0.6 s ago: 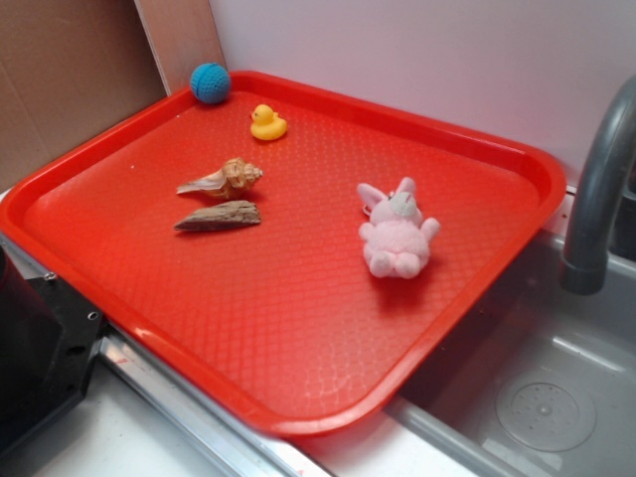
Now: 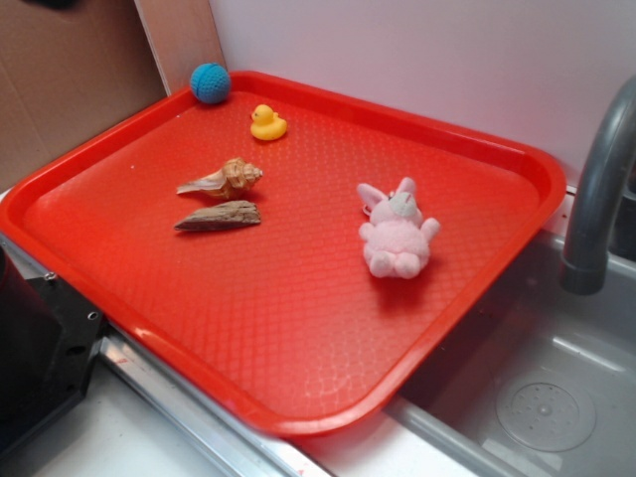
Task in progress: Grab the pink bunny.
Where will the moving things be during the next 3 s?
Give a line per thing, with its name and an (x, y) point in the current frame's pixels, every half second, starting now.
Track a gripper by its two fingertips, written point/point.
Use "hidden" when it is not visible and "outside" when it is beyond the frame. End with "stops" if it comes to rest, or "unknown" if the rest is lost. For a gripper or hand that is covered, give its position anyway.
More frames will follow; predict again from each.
pink plush bunny: (396, 231) (396, 231) (396, 231) (396, 231) (387, 215) (375, 196) (368, 184)
robot's right gripper: outside/(89, 11) (265, 131)/(348, 126) (325, 209)/(406, 216) (317, 197)/(394, 210) (342, 225)/(421, 237) (377, 246)/(440, 259) (295, 170)/(336, 175)

